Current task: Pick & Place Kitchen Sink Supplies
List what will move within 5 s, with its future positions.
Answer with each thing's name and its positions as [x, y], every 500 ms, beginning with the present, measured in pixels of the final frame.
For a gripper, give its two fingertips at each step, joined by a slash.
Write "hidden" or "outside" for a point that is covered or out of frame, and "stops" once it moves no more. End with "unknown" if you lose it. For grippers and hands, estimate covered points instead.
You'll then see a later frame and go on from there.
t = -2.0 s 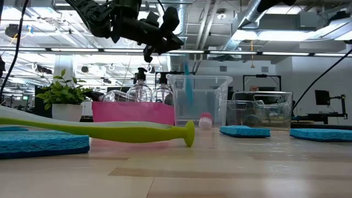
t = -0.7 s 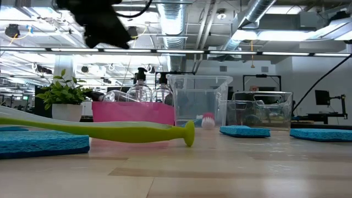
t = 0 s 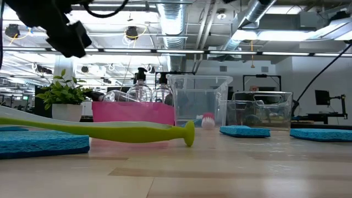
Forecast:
green and white dish brush: [91, 129] [92, 130] [93, 131] [95, 131] [101, 127] [103, 124] [103, 124] [103, 123] [118, 84] [132, 24] [157, 19]
blue sponge: [39, 144] [39, 144] [39, 144] [40, 143] [56, 138] [65, 135] [64, 135] [61, 135] stops
blue sponge: [8, 132] [9, 132] [10, 132] [11, 131] [16, 131] [19, 130] stops
left gripper: [80, 57]/[90, 44] [84, 85]/[96, 77] [87, 112]/[102, 111] [91, 134]/[107, 137] [121, 107]/[130, 105] [141, 86]/[145, 77] [131, 109]/[137, 100] [118, 139]/[124, 137] [143, 90]/[147, 85] [159, 23]/[163, 15] [174, 17]/[177, 11]
right gripper: outside outside outside [219, 28]/[223, 31] [219, 28]/[223, 31] [219, 28]/[223, 31] [220, 28]/[223, 31] [220, 28]/[223, 31] [220, 28]/[223, 31] [222, 4]/[225, 8] outside

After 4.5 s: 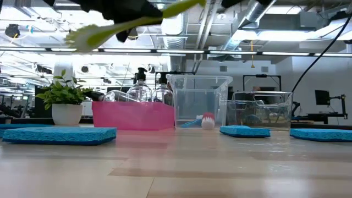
green and white dish brush: [132, 24] [157, 19] [182, 14] [194, 29] [198, 56] [201, 84] [203, 90] [205, 97] stops
left gripper: [159, 23]/[163, 15] [174, 17]/[177, 11] [188, 12]/[192, 7] [198, 15]/[200, 14] [206, 25]/[204, 29] [213, 34]/[208, 44] [205, 24]/[200, 33] [196, 14]/[192, 22] [144, 35]/[148, 29] [104, 48]/[82, 46] [72, 45]/[45, 43]

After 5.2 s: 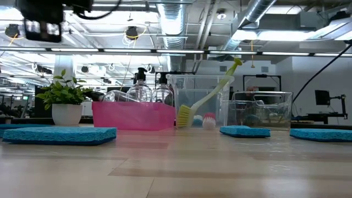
red dish brush: hidden hidden hidden hidden hidden hidden hidden [2, 121] [2, 121] [7, 121] [29, 111]
blue sponge: [59, 135] [59, 135] [59, 135] [59, 135] [59, 135] [60, 135] [62, 135] [75, 136] [75, 136] [77, 137] [87, 138]
blue sponge: [19, 130] [19, 130] [19, 130] [19, 130] [19, 130] [32, 130] [57, 130] [69, 130] [69, 130] [70, 130] [75, 131]
left gripper: [57, 42]/[31, 40] outside outside outside outside outside [13, 130]/[18, 127] [40, 94]/[45, 91] outside outside outside
right gripper: outside outside [198, 3]/[202, 6] outside outside outside outside outside [207, 4]/[212, 7] [211, 8]/[216, 12] [217, 6]/[221, 10]

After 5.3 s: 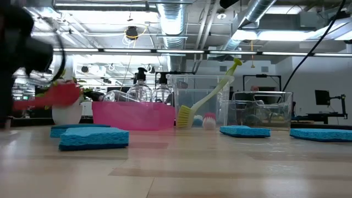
red dish brush: [47, 98] [74, 64] [102, 30] [129, 3] [154, 3] [179, 3] [199, 7] [199, 40] [191, 83] [184, 103] [184, 105]
left gripper: [3, 125]/[11, 113] [49, 81]/[51, 72] [94, 36]/[92, 32] [132, 1]/[126, 0] [139, 4]/[134, 0] [146, 7]/[141, 0] [152, 12]/[148, 0] [153, 19]/[152, 2] [153, 20]/[155, 3] [153, 18]/[153, 1] [132, 62]/[133, 49]
right gripper: [220, 5]/[224, 9] [205, 6]/[209, 9] [189, 8]/[195, 8] [177, 9]/[183, 8] outside outside outside [188, 35]/[193, 33] [191, 65]/[197, 64] [199, 41]/[207, 45] outside

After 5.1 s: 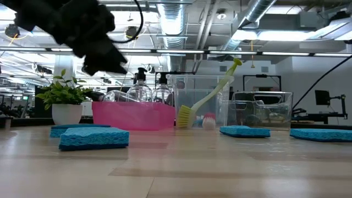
blue sponge: [323, 135] [323, 135] [323, 135] [315, 135] [307, 135] [299, 135] [266, 101] [224, 130] [224, 130] [226, 131] [224, 136]
blue sponge: [245, 131] [245, 131] [245, 131] [245, 131] [245, 131] [245, 131] [245, 131] [245, 131] [245, 131] hidden [252, 123]
left gripper: [127, 73]/[128, 62] [103, 85]/[106, 81] [102, 86]/[105, 82] [104, 84]/[108, 80] [107, 82]/[110, 79] [109, 81]/[113, 77] stops
right gripper: outside outside [290, 71]/[282, 47] [294, 92]/[284, 75] [297, 112]/[286, 102] [300, 133]/[288, 130] [269, 92]/[258, 74] [248, 36]/[244, 19] [247, 68]/[241, 40] [266, 139]/[254, 133] [273, 139]/[268, 133]

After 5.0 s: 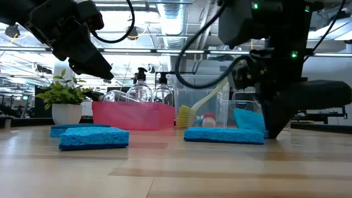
blue sponge: [252, 123] [261, 77] [271, 31] [271, 25] [278, 34] [250, 35] [243, 50] [250, 74] [252, 123] [254, 126] [254, 126]
right gripper: [273, 139]/[268, 133] [279, 83]/[274, 77] [284, 27]/[281, 22] [273, 20]/[270, 16] [272, 27]/[268, 24] [249, 32]/[246, 29] [247, 50]/[244, 47] [259, 76]/[256, 74] [261, 91]/[257, 87] [265, 81]/[262, 78] [243, 70]/[247, 67]

